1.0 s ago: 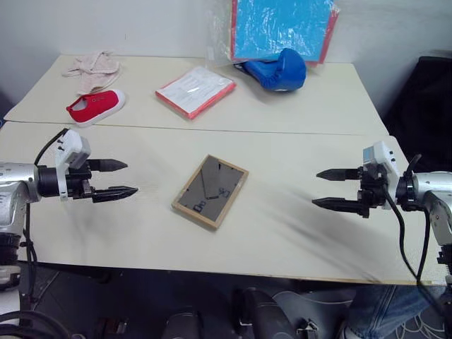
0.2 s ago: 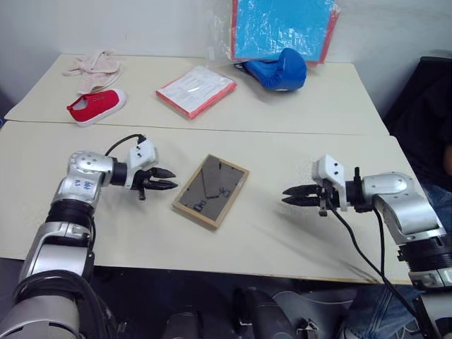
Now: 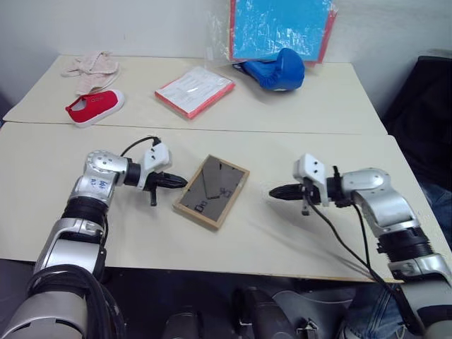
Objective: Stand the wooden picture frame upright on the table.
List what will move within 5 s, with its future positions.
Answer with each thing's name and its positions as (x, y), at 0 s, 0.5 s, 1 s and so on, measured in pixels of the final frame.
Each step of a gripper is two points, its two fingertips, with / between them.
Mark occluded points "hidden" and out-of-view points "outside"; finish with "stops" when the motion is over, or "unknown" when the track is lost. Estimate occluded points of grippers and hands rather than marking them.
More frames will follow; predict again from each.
wooden picture frame: (211, 191) (228, 200) (230, 200) (234, 201) (237, 202) (241, 202) (243, 200) (242, 188) (237, 177) (228, 172) (231, 168)
left gripper: (187, 182)/(187, 184) (200, 198)/(200, 201) (203, 206)/(203, 205) (207, 210)/(211, 208) (209, 213)/(212, 212) (217, 215)/(225, 212) (226, 217)/(231, 214) (225, 207)/(228, 204) (220, 200)/(223, 197) (213, 194)/(215, 191) (213, 191)/(216, 188)
right gripper: (269, 192)/(269, 194) (258, 191)/(258, 194) (256, 206)/(256, 208) (261, 209)/(261, 212) (268, 213)/(268, 215) (264, 215)/(264, 217) (266, 214)/(266, 217) (261, 194)/(260, 205) (244, 155)/(240, 182) (274, 157)/(269, 191) (254, 140)/(260, 166)

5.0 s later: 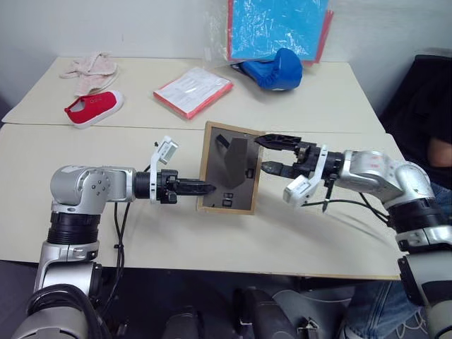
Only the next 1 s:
left gripper: (213, 191)/(216, 188) (214, 189)/(217, 186) (138, 144)/(148, 159)
right gripper: (254, 140)/(260, 166) (244, 143)/(248, 149) (242, 141)/(246, 145)

